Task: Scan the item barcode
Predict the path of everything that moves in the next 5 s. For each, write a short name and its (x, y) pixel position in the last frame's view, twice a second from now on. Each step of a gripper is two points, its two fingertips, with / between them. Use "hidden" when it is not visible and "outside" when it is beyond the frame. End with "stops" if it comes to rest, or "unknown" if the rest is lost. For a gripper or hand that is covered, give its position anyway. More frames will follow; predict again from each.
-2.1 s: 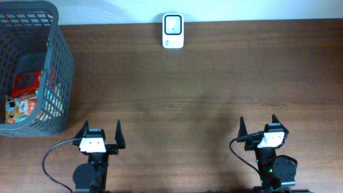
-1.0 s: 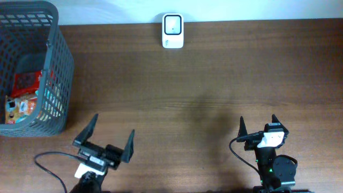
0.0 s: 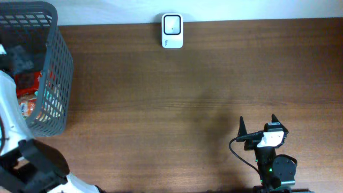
teal tissue pack: (45, 98) (38, 57) (31, 13) (153, 70) (202, 93) (202, 93) (202, 93) (203, 93) (204, 93) (207, 93) (210, 92)
orange tissue pack: (28, 106) (28, 106) (27, 107) (27, 107) (27, 107) hidden hidden hidden (193, 95) stops
robot's left gripper: outside/(21, 58) (43, 99)/(47, 96) (16, 16)/(16, 16) (197, 83)/(202, 84) outside/(13, 42) (36, 105)/(49, 93) (43, 110)/(49, 105) (37, 16)/(37, 16) (191, 92)/(191, 92) (179, 77)/(195, 79) (194, 89)/(194, 89)

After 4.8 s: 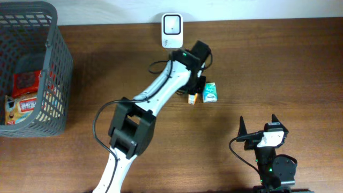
orange tissue pack: (193, 96) (196, 94) (199, 93) stops
yellow snack bag: (27, 109) (27, 109) (27, 109) (27, 109) (27, 109) (30, 99) (49, 50) (108, 47) (179, 87) stops
robot's left gripper: (194, 90)/(194, 90) (181, 81)/(181, 81) (188, 92)/(188, 92) (170, 60)/(191, 62) outside/(15, 28) (34, 106)/(45, 87) (19, 79)/(19, 79) (143, 36)/(143, 36) (161, 48)/(186, 58) (3, 67)/(19, 43) (29, 87)/(41, 73)

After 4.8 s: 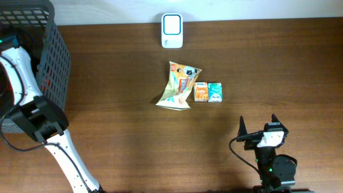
red Hacks candy bag: (31, 82) (31, 82) (31, 81) (33, 86) (33, 86) (53, 81) (126, 62) (143, 84) (144, 88) stops
grey plastic basket: (29, 65) (30, 67) (31, 69) (33, 75) stops
robot's left gripper: (33, 89)/(46, 72) (19, 77)/(19, 77) (24, 118)/(24, 118) outside (31, 102)/(42, 81) (41, 92)/(41, 92) (103, 58)/(103, 58) (133, 84)/(153, 93) (86, 92)/(122, 89) (90, 104)/(122, 95) (90, 104)/(122, 96)
robot's right gripper: (243, 117)/(271, 115) (243, 117)/(271, 115) (243, 117)/(271, 115) (243, 116)/(271, 115) (243, 117)/(271, 115) (243, 117)/(271, 115) (243, 117)/(271, 115) (243, 117)/(271, 115) (243, 117)/(271, 115) (230, 121)/(253, 108) (212, 86)/(229, 88)

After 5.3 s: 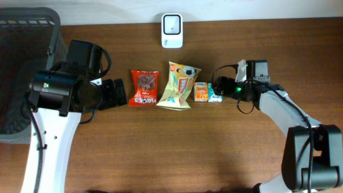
teal tissue pack: (214, 92) (214, 92) (211, 80) (202, 54) (186, 28) (175, 25) hidden (339, 95) hidden (339, 95) (339, 95)
orange tissue pack: (200, 92) (200, 92) (197, 92) (197, 92) (197, 92) (197, 92) (197, 92) (197, 92) (197, 92) (200, 93) (208, 94)
yellow snack bag: (178, 86) (178, 86) (177, 87) (177, 87) (177, 87) (177, 87) (177, 87) (177, 87) (177, 87) (181, 89) (178, 94)
robot's right gripper: (213, 85)/(232, 90) (214, 93)/(225, 94) (213, 80)/(213, 80) (197, 75)/(197, 75) (179, 14)/(180, 14) (178, 29)/(179, 29) (256, 14)/(256, 14) outside (254, 53)/(266, 62) (188, 89)/(195, 88) (179, 87)/(200, 85)

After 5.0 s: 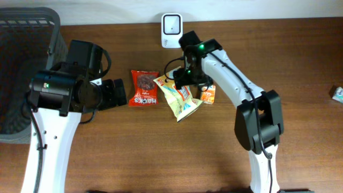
orange tissue pack: (208, 94) (206, 94) (208, 95) (210, 96) (212, 97) (209, 93) (207, 89) (206, 88) (197, 84) (181, 71) hidden
robot's right gripper: (179, 87)/(200, 85) (204, 94)/(211, 94) (198, 93)/(204, 92) (210, 83)/(210, 83) (203, 94)/(214, 93) (207, 86)/(207, 86) (212, 87)/(217, 91) (207, 88)/(215, 90) (202, 73)/(202, 73) (189, 63)/(189, 63) (179, 22)/(179, 21)

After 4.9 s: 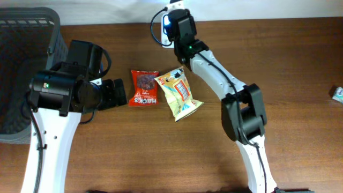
yellow snack bag: (178, 94) (178, 94) (178, 94) (178, 94) (178, 94) (177, 94) (182, 66) (175, 68) (182, 79) (193, 91) (200, 98)
robot's right gripper: (180, 18)/(181, 18) (218, 22)/(218, 22) (334, 82)/(337, 84) (299, 49)/(316, 63) (175, 95)/(193, 86) (180, 101)/(185, 99) (188, 69)/(188, 70) (176, 78)/(176, 78) (181, 81)/(181, 81) (210, 90)/(210, 90) (207, 96)/(208, 96)

